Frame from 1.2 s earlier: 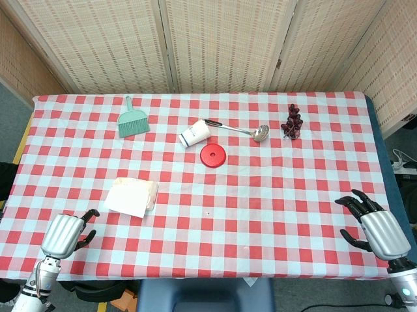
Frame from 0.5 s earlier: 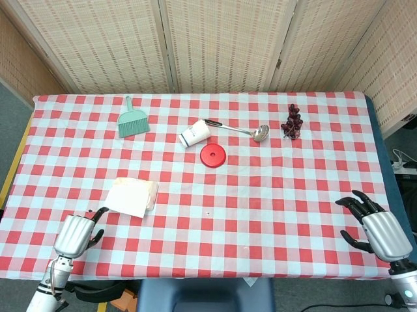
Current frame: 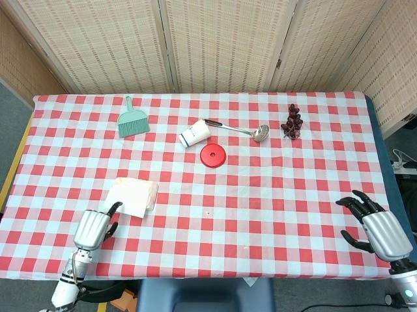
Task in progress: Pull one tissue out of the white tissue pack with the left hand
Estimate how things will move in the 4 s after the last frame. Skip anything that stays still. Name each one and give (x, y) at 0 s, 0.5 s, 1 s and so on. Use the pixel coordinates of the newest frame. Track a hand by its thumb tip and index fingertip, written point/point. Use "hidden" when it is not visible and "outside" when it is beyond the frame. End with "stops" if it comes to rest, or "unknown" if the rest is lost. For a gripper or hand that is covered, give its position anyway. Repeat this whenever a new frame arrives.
white tissue: (128, 200) (128, 200) (128, 199) (129, 198) (131, 195) (133, 183) (134, 167) (133, 155) (136, 145)
left hand: (116, 223)/(121, 203) (124, 217)/(128, 201) (128, 213)/(132, 198) (126, 209)/(127, 203) (128, 194)/(129, 190) (134, 171)/(136, 164) (137, 147)/(141, 138) (130, 137)/(132, 128) (129, 140)/(132, 131)
right hand: (342, 231)/(336, 202) (342, 230)/(337, 202) (342, 230)/(337, 202) (341, 231)/(335, 203) (340, 232)/(334, 204) (339, 234)/(332, 206) (337, 235)/(330, 208) stops

